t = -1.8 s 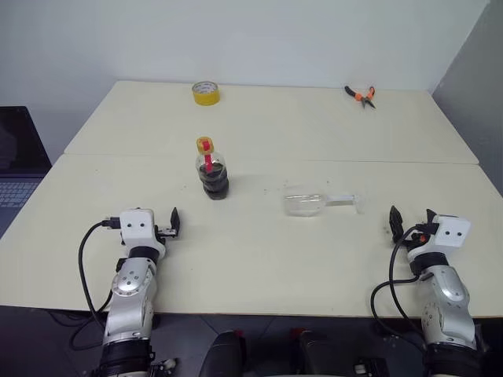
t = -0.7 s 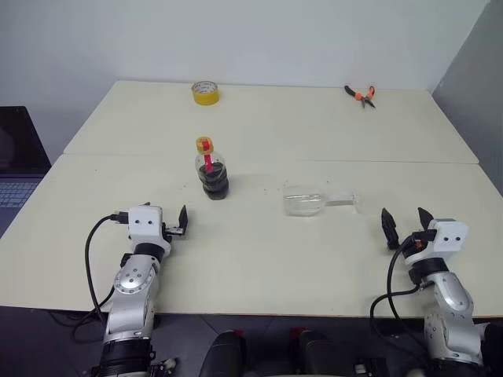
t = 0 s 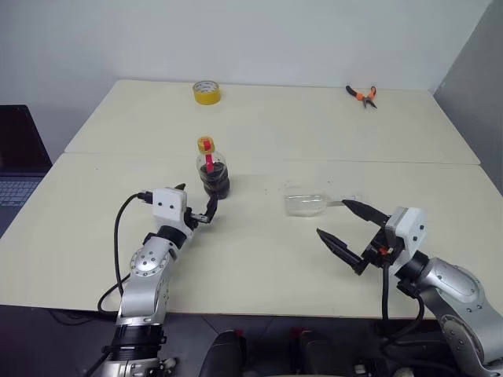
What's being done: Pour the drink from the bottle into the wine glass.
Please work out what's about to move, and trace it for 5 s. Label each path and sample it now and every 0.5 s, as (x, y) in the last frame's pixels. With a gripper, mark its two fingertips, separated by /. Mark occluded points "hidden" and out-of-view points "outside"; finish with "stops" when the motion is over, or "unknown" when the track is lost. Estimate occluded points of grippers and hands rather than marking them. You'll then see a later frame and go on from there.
plastic bottle of dark drink: (212, 172) (212, 172) (212, 172) (215, 171) (215, 174) (221, 179) (229, 182) (234, 185) stops
yellow bottle cap: (205, 145) (205, 145) (205, 144) (208, 144) (209, 148) (215, 153) (225, 156) (232, 158) (236, 160) stops
left gripper: (185, 184)/(216, 193) (197, 181)/(228, 188) (201, 173)/(233, 178) (204, 169)/(233, 173) (206, 170)/(231, 174) (211, 175)/(235, 179) (219, 178)/(244, 183) (225, 180)/(249, 185) (228, 182)/(252, 187) stops
right gripper: (317, 229)/(342, 200) (307, 230)/(329, 199) (300, 228)/(321, 195) (297, 224)/(318, 192) (296, 220)/(317, 189) (279, 191)/(305, 164) (251, 170)/(281, 147) (232, 168)/(263, 147) (218, 166)/(249, 146) (216, 165)/(247, 145) (215, 166)/(245, 144)

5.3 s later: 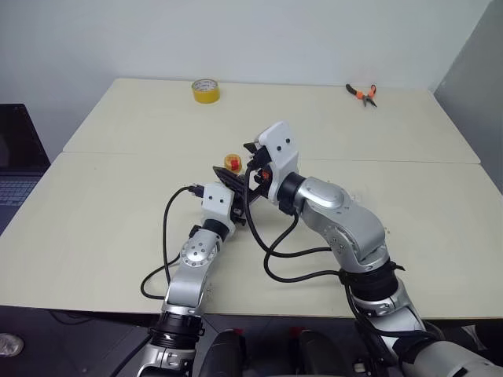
plastic bottle of dark drink: (235, 188) (232, 187) (226, 186) (223, 186) (222, 186) (225, 189) (237, 205) (250, 220) (252, 225) (258, 224) (263, 222)
yellow bottle cap: (233, 163) (229, 163) (222, 161) (219, 163) (219, 163) (221, 165) (235, 178) (248, 191) (252, 199) (261, 197) (266, 195)
left gripper: (226, 184)/(249, 189) (222, 183)/(246, 188) (216, 181)/(240, 186) (214, 181)/(238, 186) (213, 181)/(237, 186) (217, 185)/(240, 190) (239, 201)/(254, 212) (261, 217)/(268, 234) (263, 220)/(269, 237) (268, 219)/(275, 235) (273, 218)/(280, 233)
right gripper: (213, 167)/(244, 145) (217, 160)/(247, 135) (227, 149)/(255, 123) (261, 101)/(299, 80) (254, 129)/(290, 102) (264, 141)/(299, 114) (273, 185)/(300, 156) (282, 229)/(302, 197) (284, 230)/(303, 199) (259, 208)/(281, 176) (249, 207)/(270, 175)

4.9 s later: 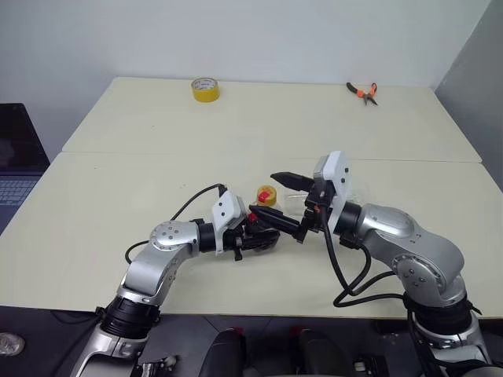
yellow bottle cap: (266, 195) (266, 196) (267, 197) (267, 198) (269, 202) (272, 206) (272, 206) (271, 198) (273, 196) (273, 196) (278, 199)
right gripper: (249, 207)/(270, 175) (249, 207)/(270, 175) (251, 204)/(269, 178) (255, 202)/(264, 186) (258, 208)/(264, 191) (263, 214)/(264, 196) (270, 219)/(274, 190) (259, 191)/(284, 165) (255, 195)/(282, 174) (260, 199)/(281, 182) (267, 204)/(277, 190)

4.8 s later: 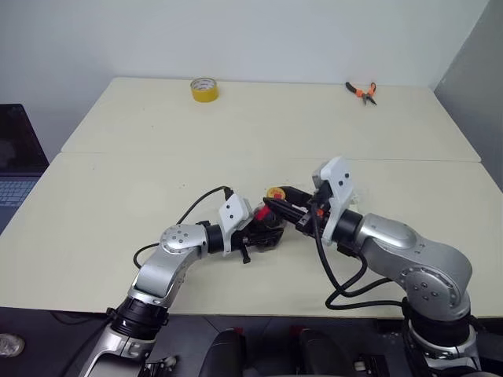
yellow bottle cap: (275, 196) (281, 203) (275, 200) (275, 195) stops
right gripper: (263, 199)/(277, 187) (272, 211)/(276, 194) (277, 225)/(282, 195) (265, 196)/(287, 169) (261, 189)/(288, 164) (264, 191)/(290, 167) (267, 194)/(292, 168) (260, 195)/(285, 169) (268, 197)/(293, 173) (272, 205)/(295, 180) (270, 207)/(292, 182)

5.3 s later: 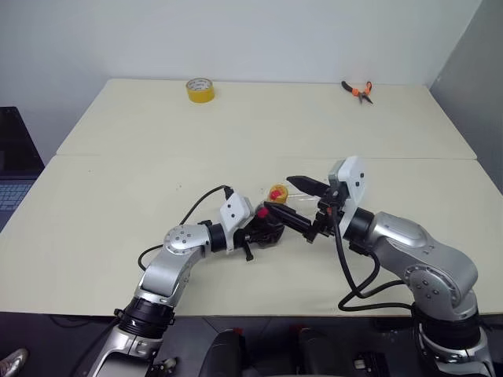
yellow bottle cap: (278, 193) (278, 193) (278, 193) (277, 193) (277, 193) (277, 193) (277, 191) (277, 188) (281, 184) (290, 182) (294, 191)
right gripper: (263, 203)/(286, 178) (261, 199)/(284, 176) (259, 198)/(282, 175) (258, 199)/(281, 176) (259, 197)/(277, 178) (261, 196)/(273, 182) (261, 193)/(272, 182) (261, 189)/(272, 179) (265, 184)/(276, 175) (274, 183)/(284, 172) (278, 192)/(288, 181)

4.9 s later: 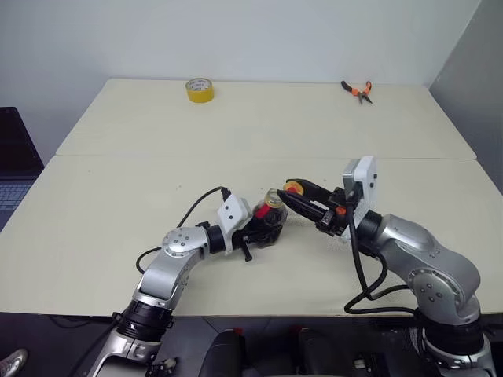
plastic bottle of dark drink: (269, 218) (269, 218) (272, 220) (277, 219) (266, 210) (249, 200) (216, 183) (203, 168) stops
yellow bottle cap: (293, 189) (299, 196) (360, 237) (389, 245) (388, 248) (387, 250) hidden hidden hidden hidden hidden
left gripper: (274, 210)/(283, 226) (274, 210)/(283, 226) (277, 212)/(286, 228) (283, 212)/(292, 228) (269, 204)/(281, 218) (250, 193)/(265, 205) (210, 177)/(231, 186) (194, 164)/(216, 170) (196, 179)/(221, 189) (200, 198)/(228, 212) (219, 209)/(245, 230)
right gripper: (277, 191)/(287, 180) (283, 199)/(292, 187) (346, 236)/(357, 229) (376, 240)/(387, 237) (356, 237)/(378, 225) (331, 235)/(359, 213) (277, 214)/(301, 184) (251, 207)/(274, 177) (273, 209)/(298, 179) (300, 210)/(328, 182) (328, 214)/(356, 185)

